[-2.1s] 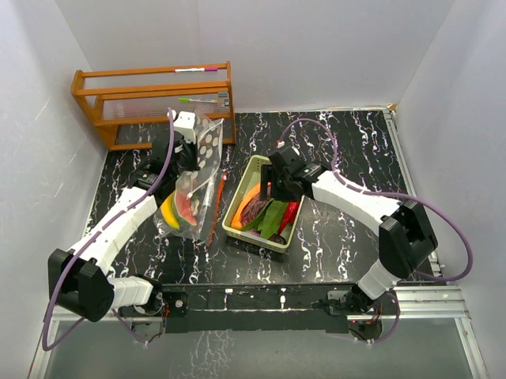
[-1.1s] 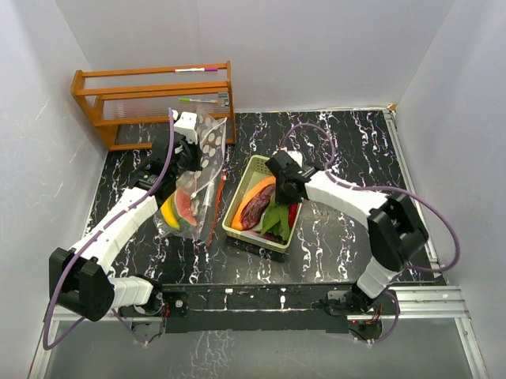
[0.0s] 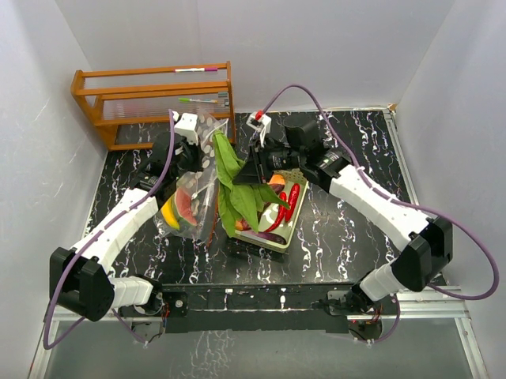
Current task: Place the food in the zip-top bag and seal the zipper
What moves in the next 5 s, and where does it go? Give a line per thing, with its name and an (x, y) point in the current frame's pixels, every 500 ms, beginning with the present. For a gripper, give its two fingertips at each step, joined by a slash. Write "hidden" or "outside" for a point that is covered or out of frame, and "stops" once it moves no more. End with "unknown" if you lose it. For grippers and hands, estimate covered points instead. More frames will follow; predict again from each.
clear polka-dot zip bag: (203, 154) (203, 154) (203, 152) (203, 144) (200, 128) (204, 128) (213, 137) (221, 146) (225, 157) (221, 159) (219, 159)
green leafy vegetable: (240, 188) (228, 183) (221, 175) (221, 154) (222, 149) (227, 152) (233, 160) (239, 167) (246, 172) (249, 169) (250, 168)
robot's left gripper: (203, 152)/(204, 153) (204, 152)/(205, 152) (204, 152)/(205, 152) (208, 151)/(209, 151) (222, 153)/(223, 153) (223, 148)/(224, 148) (227, 150)/(228, 150) (240, 161)/(241, 161) (240, 161)/(241, 161) (239, 146)/(240, 146) (239, 146)/(240, 146)
robot's right gripper: (232, 179)/(234, 178) (227, 188)/(228, 187) (215, 158)/(217, 159) (217, 150)/(219, 150) (215, 147)/(218, 147) (213, 133)/(216, 134) (217, 134)/(223, 136) (233, 149)/(245, 150) (245, 155)/(260, 154) (262, 172)/(277, 172) (242, 167)/(252, 166)

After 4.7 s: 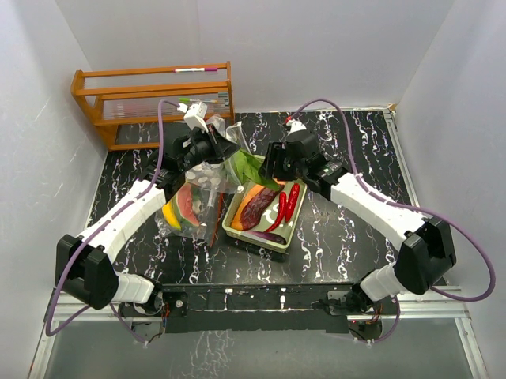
clear polka-dot zip bag: (219, 159) (219, 159) (219, 159) (218, 159) (216, 158) (217, 151) (219, 143) (217, 140) (214, 139) (206, 143) (196, 150)
green leafy vegetable: (251, 168) (250, 167) (248, 167) (247, 169) (244, 173) (238, 164) (230, 151) (224, 147) (218, 148) (206, 153) (189, 160)
robot's left gripper: (239, 146)/(239, 146) (239, 146)/(240, 146) (239, 146)/(239, 146) (239, 146)/(239, 146) (239, 146)/(240, 146) (235, 150)/(236, 150) (217, 137)/(219, 138) (218, 140)/(219, 140) (207, 143)/(209, 143) (173, 124)/(174, 124) (170, 128)/(172, 128)
robot's right gripper: (259, 171)/(273, 171) (238, 164)/(247, 162) (266, 155)/(276, 157) (258, 161)/(268, 161) (247, 168)/(252, 168) (248, 157)/(250, 157) (246, 144)/(248, 143) (232, 134)/(234, 133) (233, 126)/(235, 125) (244, 127)/(246, 127) (235, 145)/(244, 144)

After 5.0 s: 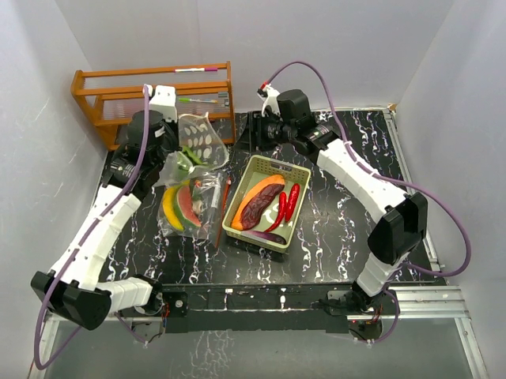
clear polka-dot zip bag: (195, 151) (197, 161) (198, 168) stops
green leafy vegetable: (188, 160) (191, 170) (192, 176) (192, 176) (193, 176) (195, 177) (198, 178) stops
long curved red chili: (280, 212) (280, 212) (280, 213) (281, 213) (274, 203) (241, 163) (215, 171) (212, 165) (211, 166) (213, 166) (218, 161)
robot's left gripper: (171, 128)/(172, 128) (182, 148)/(184, 148) (185, 149)/(186, 150) (186, 150)/(188, 150) (187, 149)/(188, 150) (189, 150)/(191, 150) stops
robot's right gripper: (235, 146)/(245, 145) (252, 171)/(273, 171) (266, 194)/(287, 193) (273, 206)/(289, 205) (276, 193)/(283, 192) (235, 150)/(241, 148) (214, 156)/(221, 152) (208, 158)/(216, 154) (198, 165)/(218, 154) (212, 153)/(235, 144) (215, 155)/(233, 147)

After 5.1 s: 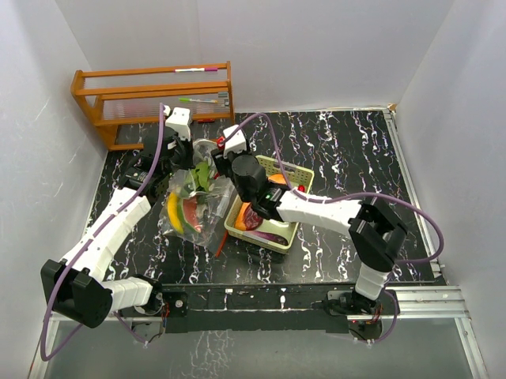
long curved red chili: (218, 160) (216, 164) (214, 167) (213, 172) stops
orange and maroon papaya slice: (259, 202) (259, 202) (259, 202) (259, 202) (259, 202) (258, 201) (255, 199) (261, 193) (272, 184) (279, 179) (282, 182)
robot's right gripper: (219, 152)/(233, 146) (215, 138)/(222, 135) (204, 161)/(224, 150) (236, 155)/(263, 149) (256, 184)/(278, 187) (256, 197)/(278, 202) (263, 194)/(269, 197) (269, 193)/(271, 193) (280, 178)/(283, 178) (289, 169)/(294, 169) (284, 161)/(308, 165)

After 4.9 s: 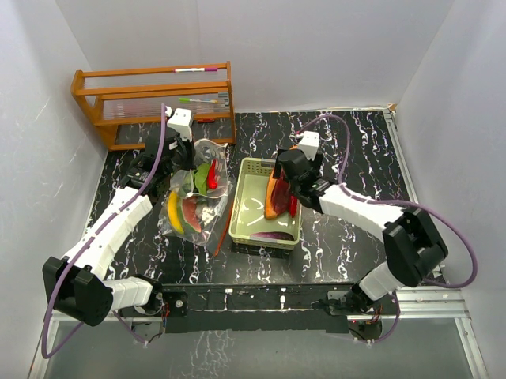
green leafy vegetable: (202, 178) (202, 178) (202, 178) (202, 178) (202, 178) (202, 178) (202, 178) (201, 181) (200, 183) (199, 185) (200, 189)
orange and maroon papaya slice: (281, 182) (283, 182) (283, 182) (283, 181) (283, 171) (279, 158) (257, 148) (220, 160) (215, 165) (214, 166) (219, 167)
robot's left gripper: (194, 151)/(195, 151) (194, 151)/(195, 151) (194, 150)/(195, 151) (195, 151)/(196, 152) (195, 151)/(196, 152) (195, 152)/(197, 153) (199, 152)/(200, 152) (199, 153)/(200, 153) (200, 154)/(202, 154) (205, 157)/(207, 157) (208, 163)/(209, 163)
robot's right gripper: (282, 165)/(306, 169) (305, 147)/(324, 149) (292, 159)/(304, 160) (290, 152)/(300, 154) (292, 149)/(294, 150) (301, 124)/(303, 124) (276, 117)/(278, 116) (239, 130)/(242, 129) (223, 147)/(227, 146) (223, 149)/(227, 148) (252, 119)/(257, 119)

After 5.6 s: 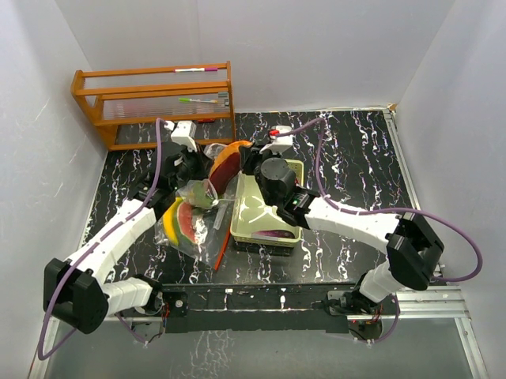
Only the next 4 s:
clear polka-dot zip bag: (208, 178) (212, 174) (220, 170) (219, 173) (217, 174) (216, 176) (216, 177) (221, 176) (224, 175)
orange and maroon papaya slice: (225, 168) (229, 164) (237, 157) (234, 163) (232, 166) (230, 170) (228, 173) (235, 172) (239, 172)
robot's left gripper: (212, 160)/(213, 160) (219, 156)/(220, 156) (220, 154)/(221, 155) (223, 154)/(224, 154) (226, 155)/(227, 155) stops
robot's right gripper: (242, 147)/(246, 147) (244, 142)/(248, 143) (254, 133)/(257, 134) (259, 135)/(262, 136) (251, 141)/(255, 142) (237, 153)/(241, 154) (240, 155)/(250, 156) (250, 156)/(271, 156) (255, 162)/(269, 159)

